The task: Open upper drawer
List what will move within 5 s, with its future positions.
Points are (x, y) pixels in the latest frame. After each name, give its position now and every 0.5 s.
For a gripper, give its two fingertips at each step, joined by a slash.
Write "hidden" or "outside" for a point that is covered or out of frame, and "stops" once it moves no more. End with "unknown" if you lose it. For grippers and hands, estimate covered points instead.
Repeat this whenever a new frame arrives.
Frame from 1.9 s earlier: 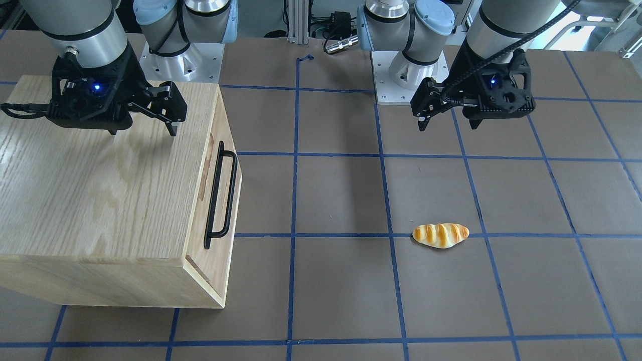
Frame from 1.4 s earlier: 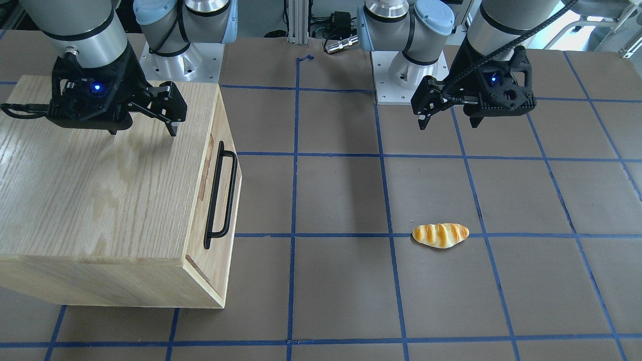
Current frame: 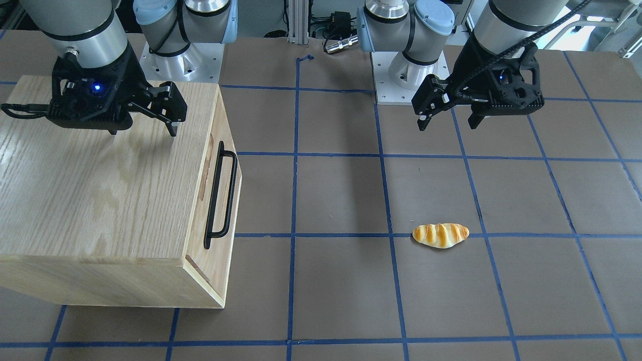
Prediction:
robot's left gripper: (468, 126)/(422, 127) (467, 139)/(421, 140) (442, 155)/(396, 155) (386, 167)/(340, 167) (333, 176)/(287, 175) (303, 187)/(256, 186) (284, 192)/(237, 189) (270, 198)/(224, 193) (269, 200)/(223, 195) (272, 201)/(226, 196) (277, 194)/(232, 190)

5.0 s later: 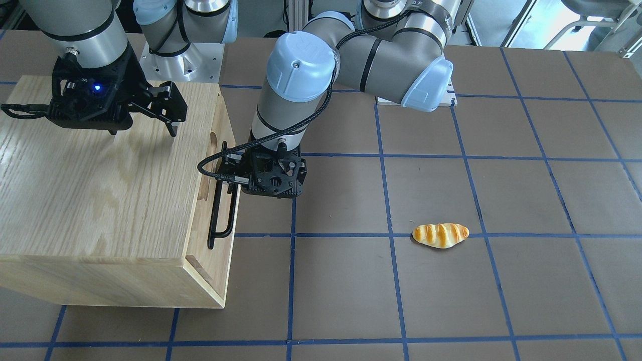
wooden upper drawer with black handle: (133, 191) (139, 191) (145, 191) (153, 191) (162, 191) (167, 191) (172, 191) (180, 191) (188, 191) (200, 192) (211, 192)
robot's left gripper: (277, 194)/(232, 190) (281, 191)/(236, 186) (288, 195)/(243, 190) (299, 197)/(254, 193) (306, 199)/(261, 195) (312, 198)/(267, 194) (316, 198)/(271, 193) (325, 203)/(280, 197) (334, 204)/(289, 198) (345, 207)/(300, 201) (353, 207)/(308, 201)

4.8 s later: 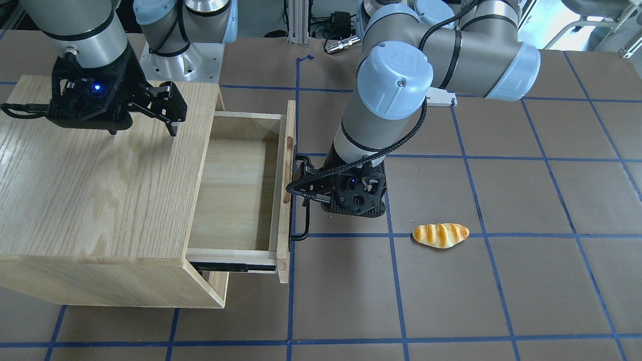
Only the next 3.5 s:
wooden upper drawer with black handle: (208, 192) (215, 192) (221, 192) stops
robot's left gripper: (351, 208)/(306, 202) (358, 208)/(313, 202) (368, 209)/(323, 203) (375, 208)/(330, 201) (374, 205)/(328, 198) (414, 194)/(367, 191) (483, 179)/(434, 177) (500, 155)/(451, 155)

